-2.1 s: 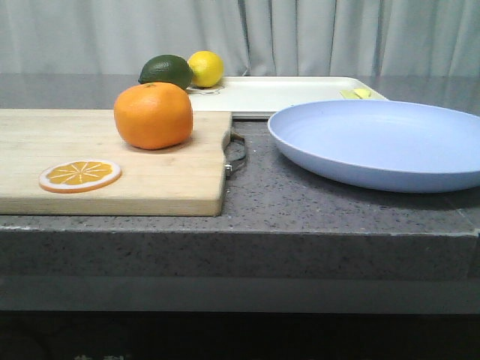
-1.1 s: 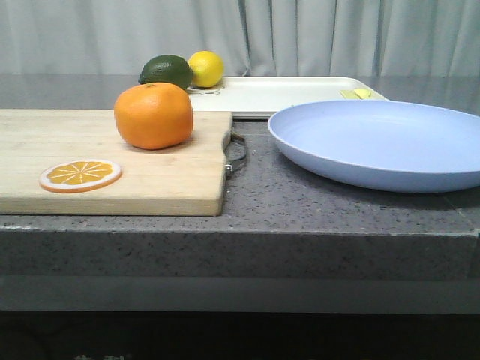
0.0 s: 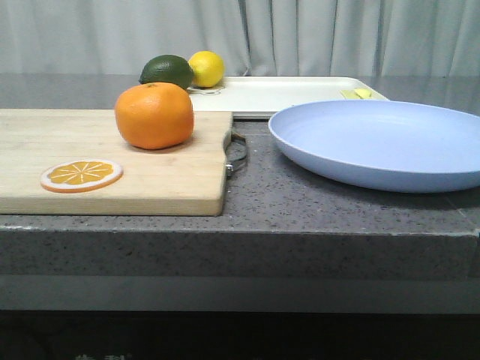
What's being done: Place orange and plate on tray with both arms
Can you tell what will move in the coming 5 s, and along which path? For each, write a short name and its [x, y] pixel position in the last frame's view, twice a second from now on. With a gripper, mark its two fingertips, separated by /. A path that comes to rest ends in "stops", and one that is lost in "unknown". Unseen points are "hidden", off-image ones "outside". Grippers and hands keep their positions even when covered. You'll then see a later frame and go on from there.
whole orange: [154, 115] [154, 115] [154, 115] [154, 115] [154, 115] [154, 115] [163, 98] [186, 55] [297, 87] [377, 118] [380, 122]
robot's left gripper: outside outside outside outside [63, 3]/outside [148, 63]/[196, 62] [147, 123]/[192, 127] [172, 71]/[214, 71] [352, 72]/[405, 75] [367, 111]/[425, 119] [375, 81]/[431, 87]

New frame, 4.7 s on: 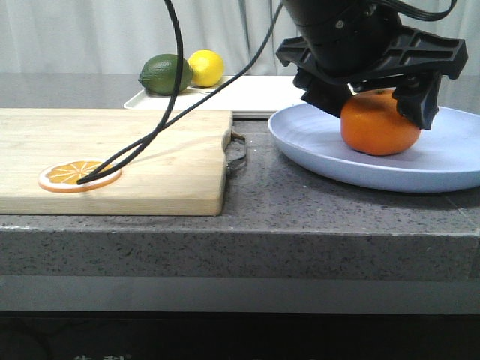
whole orange: [380, 122] [380, 122] [380, 122] [380, 122] [380, 122] [380, 122] [380, 122] [380, 122] [380, 122] [371, 113] [361, 102]
light blue plate: [395, 145] [395, 145] [395, 145] [395, 145] [395, 145] [395, 145] [395, 145] [395, 145] [395, 145] [384, 135] [373, 124]
robot's left gripper: [368, 108]/[427, 116] [390, 37]/[425, 38] [372, 81]/[372, 81] [343, 67]/[343, 67] [120, 37]/[120, 37] outside outside outside stops
robot's right gripper: outside outside outside outside outside outside outside outside [461, 94]/outside [470, 126]/outside [477, 117]/outside

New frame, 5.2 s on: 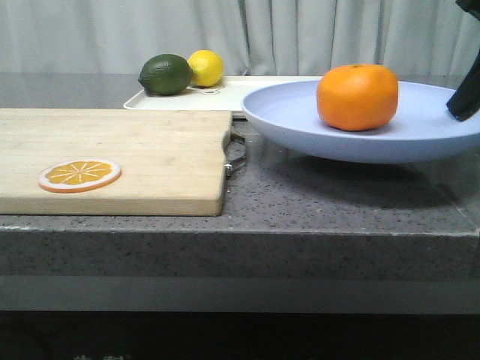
whole orange: [357, 97] [344, 13] [310, 39] [276, 66] [261, 77] stops
light blue plate: [368, 120] [352, 34] [316, 56] [281, 80] [266, 89] stops
robot's right gripper: [467, 104]/[471, 107] [444, 29]/[447, 33] [367, 41]/[370, 44] [343, 83]/[346, 85] [342, 35]/[351, 42] outside outside outside outside outside outside

